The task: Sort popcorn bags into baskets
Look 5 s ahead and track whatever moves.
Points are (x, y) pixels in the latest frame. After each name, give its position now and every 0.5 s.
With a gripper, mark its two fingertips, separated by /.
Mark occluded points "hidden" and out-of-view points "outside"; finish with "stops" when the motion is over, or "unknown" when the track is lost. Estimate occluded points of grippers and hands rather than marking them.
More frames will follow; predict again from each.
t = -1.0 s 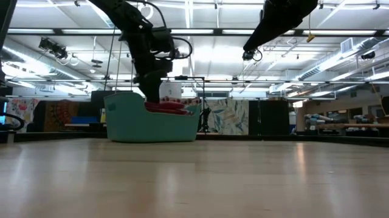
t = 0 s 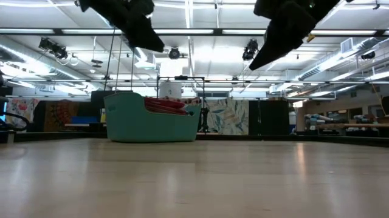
robot's left gripper: (164, 52)/(166, 48) (144, 37)/(145, 32) (125, 40)/(125, 34) (114, 45)/(113, 40) (110, 52)/(110, 47) (110, 64)/(110, 60) stops
robot's right gripper: (250, 68)/(250, 68) (258, 59)/(258, 60) (276, 54)/(276, 55) (282, 61)/(282, 62) (283, 73)/(283, 74) stops

